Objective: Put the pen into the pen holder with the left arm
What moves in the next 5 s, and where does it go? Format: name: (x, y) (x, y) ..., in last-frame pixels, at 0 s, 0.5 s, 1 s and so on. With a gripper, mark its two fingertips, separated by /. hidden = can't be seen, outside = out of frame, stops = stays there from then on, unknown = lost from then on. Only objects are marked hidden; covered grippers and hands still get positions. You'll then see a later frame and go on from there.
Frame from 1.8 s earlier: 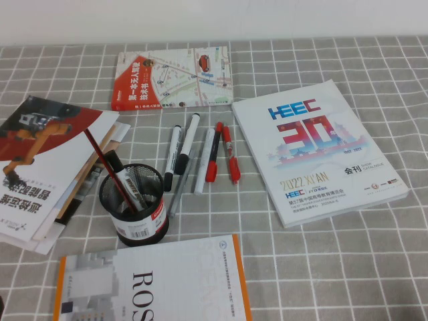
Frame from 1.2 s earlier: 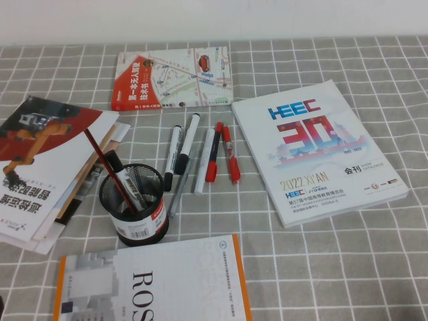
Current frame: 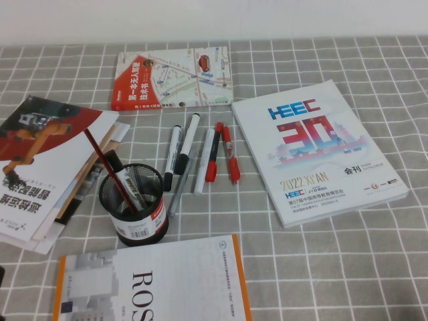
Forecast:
white marker with black cap and printed label: (173, 158) (173, 158) (173, 158) (173, 158) (173, 158) (173, 158) (173, 158) (173, 158) (183, 158) stops
gray pen: (182, 183) (182, 183) (182, 183) (182, 183) (182, 183) (182, 183) (182, 183) (182, 183) (193, 183) stops
robot's left gripper: outside (27, 220)/(27, 220) (55, 127)/(55, 127) (119, 84)/(119, 84) (162, 108)/(162, 108) (162, 141)/(162, 141) (161, 142)/(161, 142) (153, 139)/(166, 142) (162, 153)/(174, 157) (169, 133)/(182, 137) (172, 133)/(190, 138)

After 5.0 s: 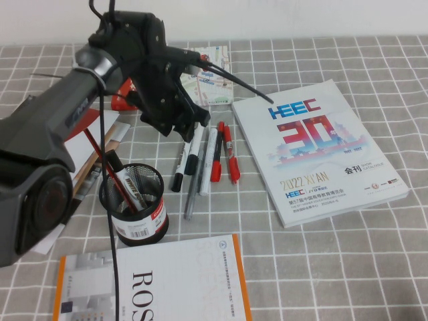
white marker with black cap and printed label: (184, 157) (171, 157) (170, 157) (168, 157) (169, 139) (172, 97) (165, 26) (153, 4) (108, 32) (110, 87) (149, 104)
robot's left gripper: (172, 133)/(190, 138) (169, 147)/(186, 153) (165, 151)/(181, 157) (168, 153)/(176, 156) (170, 155)/(175, 156) (177, 89)/(183, 91) outside/(172, 1) outside outside (107, 95)/(118, 101) (165, 106)/(174, 112)

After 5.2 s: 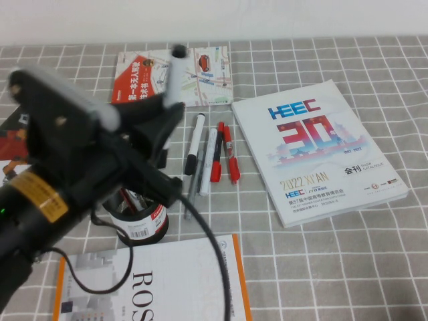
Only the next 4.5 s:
white marker with black cap and printed label: (169, 107) (123, 132) (127, 148) (139, 162) (150, 175) (151, 184) stops
robot's left gripper: (165, 101)/(174, 106) (112, 128)/(120, 129) (126, 148)/(134, 149) (129, 157)/(137, 157) (124, 160)/(144, 162) (98, 134)/(99, 134) (43, 189)/(43, 189) (54, 225)/(54, 225) outside outside

